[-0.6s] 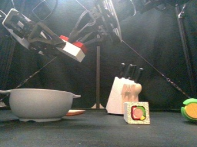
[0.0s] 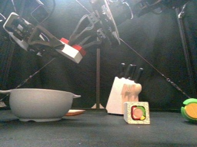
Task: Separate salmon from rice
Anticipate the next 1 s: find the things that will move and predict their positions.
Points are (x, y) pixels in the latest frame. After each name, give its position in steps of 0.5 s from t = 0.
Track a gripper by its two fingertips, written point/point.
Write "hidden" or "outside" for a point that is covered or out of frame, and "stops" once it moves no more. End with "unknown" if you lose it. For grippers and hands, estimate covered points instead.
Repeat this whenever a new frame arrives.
red toy salmon slice: (73, 47) (76, 50) (78, 51)
white toy rice block: (68, 52) (54, 51) (50, 49)
left gripper: (64, 46)/(61, 52) (50, 46)/(47, 53) (45, 45)/(43, 52)
right gripper: (70, 45)/(77, 48) (72, 48)/(81, 52) (74, 50)/(82, 53)

